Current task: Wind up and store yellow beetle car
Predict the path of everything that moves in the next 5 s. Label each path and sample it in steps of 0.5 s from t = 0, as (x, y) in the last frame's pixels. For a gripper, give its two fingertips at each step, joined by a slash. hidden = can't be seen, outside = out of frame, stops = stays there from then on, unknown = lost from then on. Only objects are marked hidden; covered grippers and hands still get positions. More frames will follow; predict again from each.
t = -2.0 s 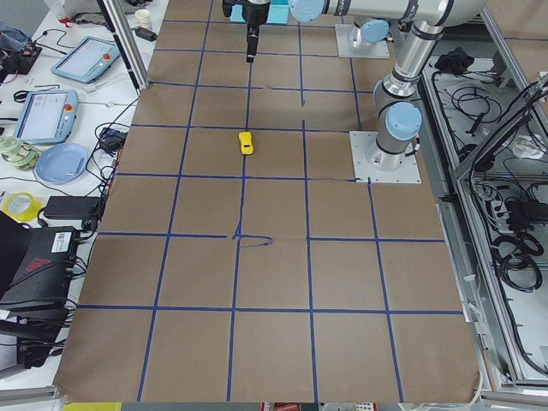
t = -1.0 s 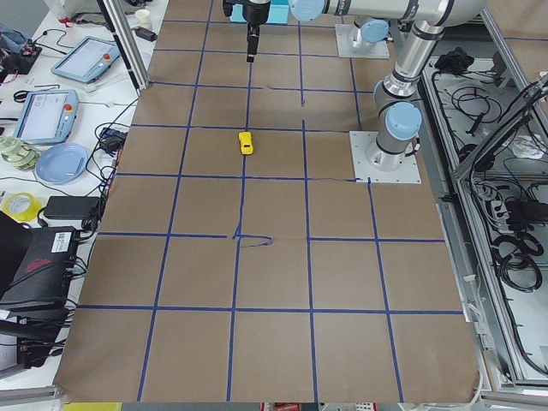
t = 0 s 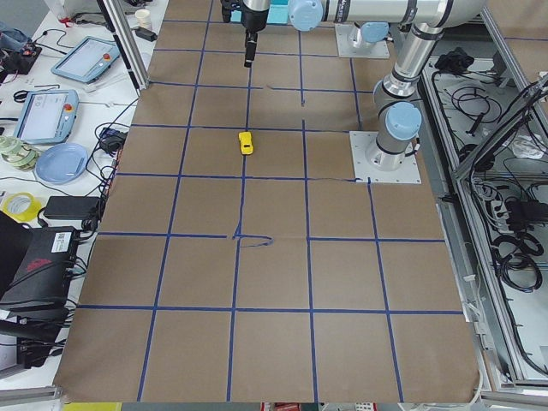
robot's left gripper: (248, 67)/(248, 50) (249, 69)/(249, 52) (252, 69)/(252, 51) (252, 68)/(252, 50) (251, 73)/(255, 58) (250, 92)/(263, 78) (248, 103)/(270, 95) (237, 114)/(257, 115) (237, 125)/(255, 126) (237, 136)/(254, 136) (238, 140)/(254, 140)

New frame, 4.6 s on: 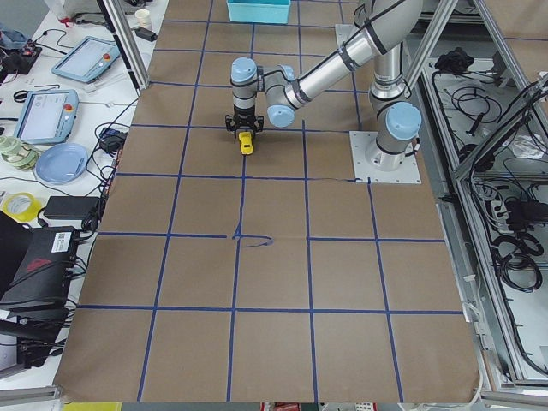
yellow toy beetle car: (246, 143) (245, 145) (245, 146) (245, 148) (245, 153) (245, 158) (245, 154) (244, 149) (241, 121) (237, 85) (234, 54)
robot's left gripper: (237, 137)/(254, 138) (239, 141)/(254, 141) (241, 143)/(251, 143) (240, 149)/(250, 149) (241, 157)/(251, 156) (241, 159)/(251, 158) (241, 164)/(251, 163) (235, 163)/(256, 162) stops

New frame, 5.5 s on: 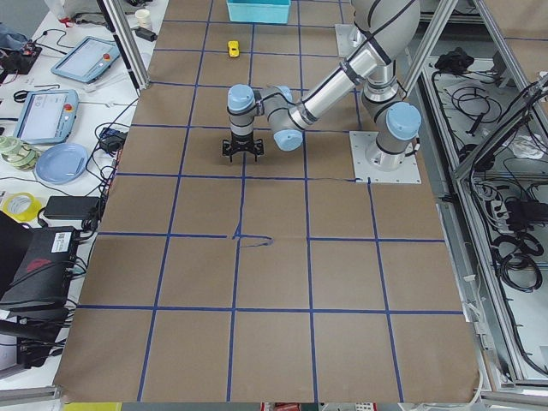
yellow toy beetle car: (233, 49) hidden hidden (233, 49) (233, 49) (233, 49) (232, 43) (231, 33) hidden hidden hidden
robot's left gripper: (231, 156)/(253, 155) (229, 131)/(250, 124) (234, 81)/(249, 67) (244, 63)/(252, 47) stops
robot's right gripper: outside (244, 5)/outside (242, 21)/(226, 14) (245, 34)/(228, 31) (244, 43)/(227, 41) (245, 47)/(228, 46) (240, 48)/(232, 47) (239, 23)/(230, 22) outside outside outside

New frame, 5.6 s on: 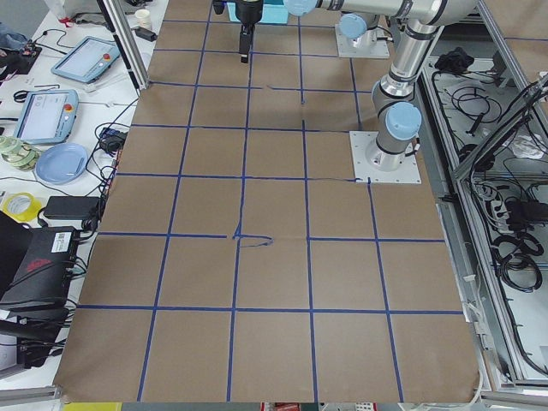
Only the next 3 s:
robot's right gripper: (264, 1)/(255, 2) outside outside outside outside outside outside

